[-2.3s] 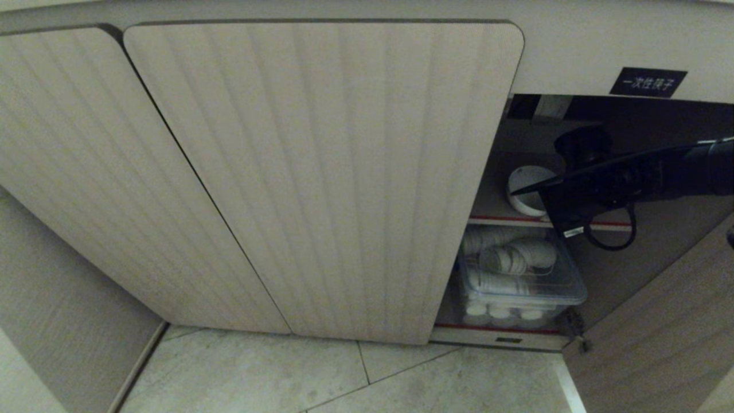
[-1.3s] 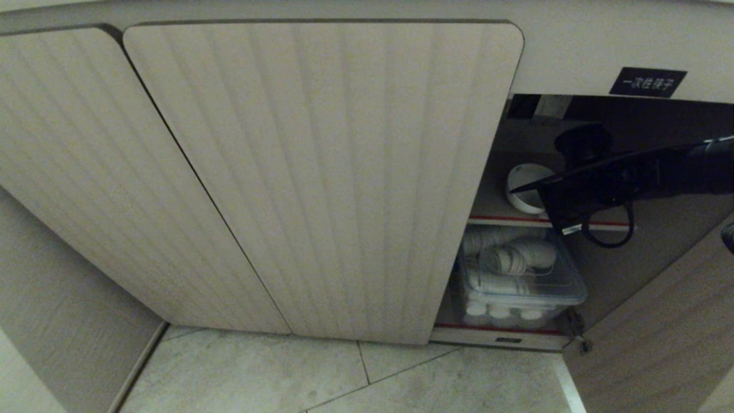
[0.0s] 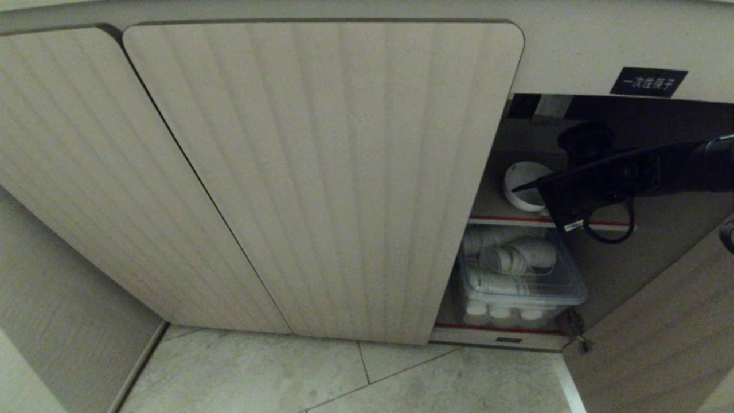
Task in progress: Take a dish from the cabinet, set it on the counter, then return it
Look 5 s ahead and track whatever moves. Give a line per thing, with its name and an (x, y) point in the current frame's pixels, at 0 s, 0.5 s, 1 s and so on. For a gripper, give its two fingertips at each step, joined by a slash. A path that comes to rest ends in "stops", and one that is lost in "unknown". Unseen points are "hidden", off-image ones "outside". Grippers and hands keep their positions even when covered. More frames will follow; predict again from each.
robot's right gripper: (539, 207)/(542, 211) (539, 207)/(541, 211) (538, 205)/(541, 209) (537, 204)/(540, 208) (537, 204)/(540, 208) (537, 205)/(540, 208) (534, 200)/(545, 216) (529, 185)/(548, 215) (528, 185)/(555, 218) (531, 180)/(565, 212) (535, 177)/(574, 204)

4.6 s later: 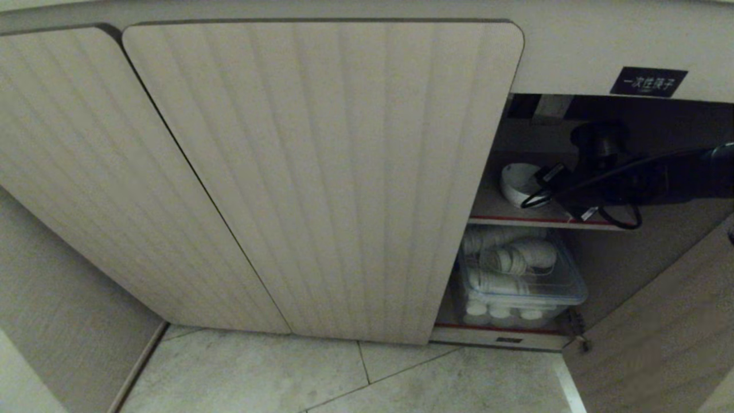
robot's right gripper: (532, 180)/(567, 211) (536, 176)/(575, 203) (548, 174)/(589, 199) (556, 169)/(601, 190) (561, 165)/(610, 179) (564, 166)/(616, 177) (579, 173)/(602, 178) (593, 181)/(594, 181) (598, 197)/(600, 197) (614, 228)/(616, 228) (636, 289)/(638, 288)

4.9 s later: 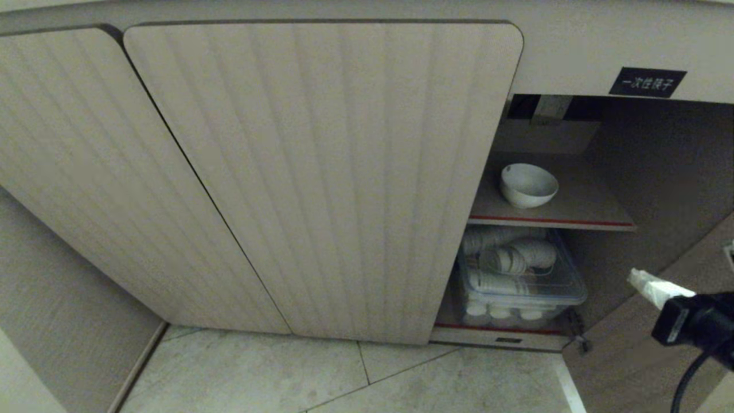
white bowl: (529, 186) (529, 186) (529, 186) (529, 186) (529, 186) (529, 186) (529, 186) (529, 186) (529, 186) (517, 169) (511, 159)
beige ribbed cabinet door: (665, 338) (665, 338) (665, 338) (665, 338) (665, 338) (665, 338) (665, 338) (665, 338) (665, 338) (663, 316) (661, 297)
robot's right gripper: (633, 277)/(635, 277) (649, 327)/(651, 327) (701, 408)/(704, 407) outside outside stops

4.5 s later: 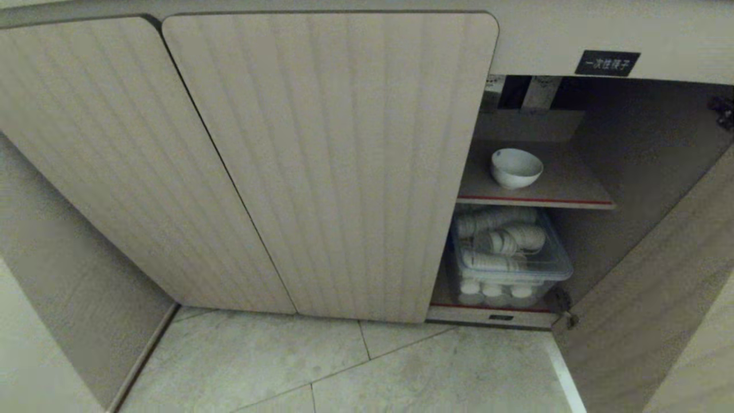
white bowl: (516, 168) (510, 158) (504, 149) (499, 140) (499, 140) (499, 140) (494, 141) (489, 141) (455, 141) (441, 141) (440, 141)
beige ribbed cabinet door: (663, 314) (661, 296) (658, 277) (656, 259) (656, 259) (656, 259) (654, 256) (653, 253) (640, 241) (632, 237) (632, 236)

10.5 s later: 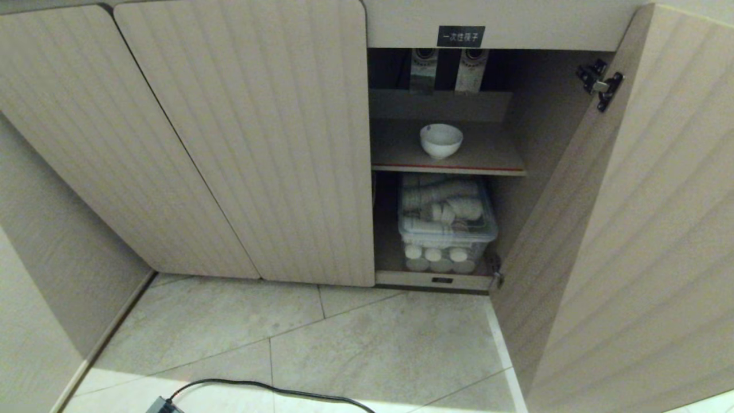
beige ribbed cabinet door: (632, 236) (632, 236) (632, 236) (632, 236) (631, 236) (629, 236) (628, 236) (626, 235) (624, 232) (621, 229) (617, 223)

